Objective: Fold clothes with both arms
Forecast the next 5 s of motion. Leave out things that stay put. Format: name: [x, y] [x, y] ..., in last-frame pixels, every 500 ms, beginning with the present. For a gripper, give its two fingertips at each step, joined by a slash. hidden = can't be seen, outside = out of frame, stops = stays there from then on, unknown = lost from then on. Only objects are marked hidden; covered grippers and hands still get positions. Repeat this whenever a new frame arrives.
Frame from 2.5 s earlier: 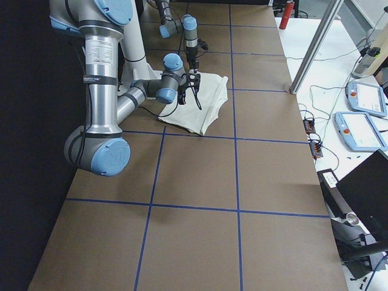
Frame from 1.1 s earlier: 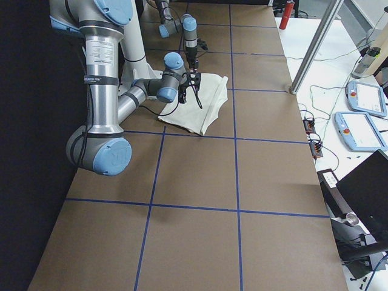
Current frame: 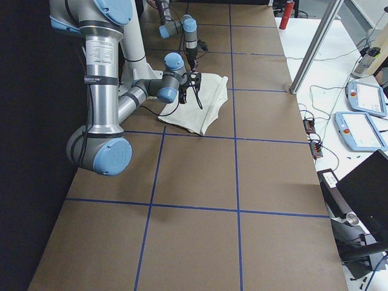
cream cloth garment: [195, 101] [199, 98] [204, 94] [214, 90] [220, 88] stops
robot's left gripper: [193, 72]/[193, 72] [198, 69]/[198, 69] [221, 64]/[221, 64] [245, 66]/[245, 67] [253, 70]/[253, 70] [255, 71]/[255, 71] [257, 64]/[259, 68] [248, 49]/[251, 55] [235, 37]/[237, 42] [230, 35]/[232, 40] [229, 37]/[231, 42]
robot's right gripper: [187, 88]/[185, 102] [188, 88]/[185, 102] [189, 88]/[187, 103] [191, 89]/[189, 103] [192, 88]/[189, 103] [192, 87]/[190, 102] [195, 87]/[193, 102] [199, 84]/[197, 97] [192, 86]/[191, 96] [190, 90]/[188, 99] [189, 94]/[187, 103]

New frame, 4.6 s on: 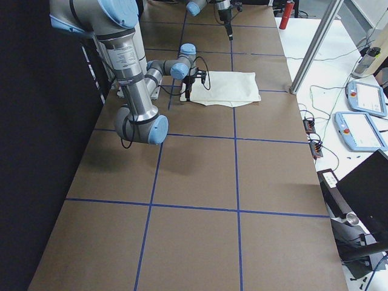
robot's left gripper: [230, 36]/[232, 40] [229, 37]/[231, 42] [228, 39]/[229, 43] [227, 39]/[229, 44] [226, 41]/[227, 46] [225, 42]/[226, 47] [214, 49]/[218, 53] [191, 64]/[198, 68] [183, 70]/[189, 75] [183, 72]/[187, 75] [186, 73]/[186, 73]
robot's right gripper: [190, 91]/[188, 101] [189, 95]/[187, 104] [187, 99]/[185, 108] [189, 100]/[187, 108] [193, 103]/[190, 111] [199, 102]/[197, 110] [201, 90]/[200, 99] [199, 80]/[198, 90] stops

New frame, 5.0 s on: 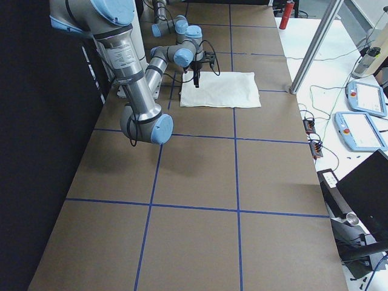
cream cloth garment: [219, 90] [218, 89] [218, 89] [218, 89] [218, 89] [218, 89] [218, 89] [218, 89] [219, 88] [217, 87] [212, 86]
robot's right gripper: [198, 77]/[197, 87] [197, 77]/[195, 87] [191, 79]/[184, 88] [189, 85]/[181, 94] [187, 91]/[178, 99] [187, 93]/[178, 101] [187, 94]/[178, 102] [186, 95]/[179, 102] [186, 96]/[181, 100] [185, 97]/[185, 97] [186, 94]/[186, 94]

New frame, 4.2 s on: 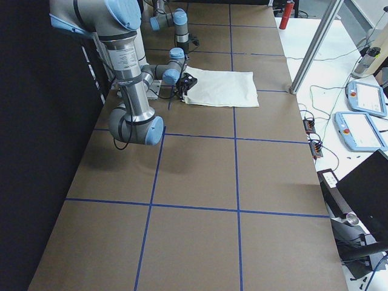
cream cloth garment: [219, 88] [215, 87] [210, 86] [208, 85] [210, 86] [213, 86] [215, 87] [217, 86] stops
robot's left gripper: [185, 68]/[185, 68] [185, 68]/[185, 68] [182, 64]/[182, 64] [171, 56]/[172, 56] [173, 54]/[173, 54] [200, 51]/[200, 52] [223, 62]/[224, 62] [232, 61]/[235, 63] [230, 57]/[234, 60] [224, 66]/[227, 66] [220, 71]/[223, 70]
robot's right gripper: [185, 97]/[183, 99] [186, 96]/[186, 96] [184, 91]/[184, 91] [169, 85]/[168, 86] [177, 80]/[176, 81] [204, 81]/[204, 81] [225, 88]/[224, 89] [236, 92]/[232, 97] [245, 89]/[238, 100] [246, 92]/[241, 103] [247, 92]/[242, 103]

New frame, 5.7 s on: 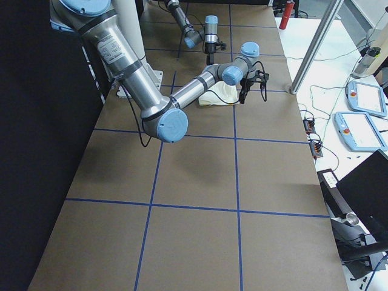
robot's left gripper: [208, 71]/[209, 71] [199, 73]/[200, 72] [194, 76]/[195, 76] [188, 73]/[189, 72] [197, 61]/[197, 61] [225, 38]/[224, 40] [238, 9]/[237, 15] outside outside outside outside/[221, 0]
robot's right gripper: [247, 91]/[242, 103] [247, 91]/[242, 103] [248, 91]/[243, 103] [249, 91]/[244, 103] [246, 95]/[242, 107] [242, 113]/[241, 127] [235, 149]/[237, 164] [221, 180]/[224, 200] [212, 190]/[215, 212] stops

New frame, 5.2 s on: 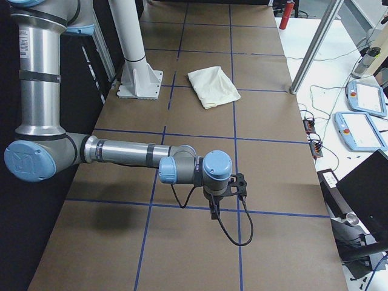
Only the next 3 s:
robot's right gripper: [212, 192]/[214, 214] [212, 188]/[212, 210] [215, 181]/[213, 203] stops

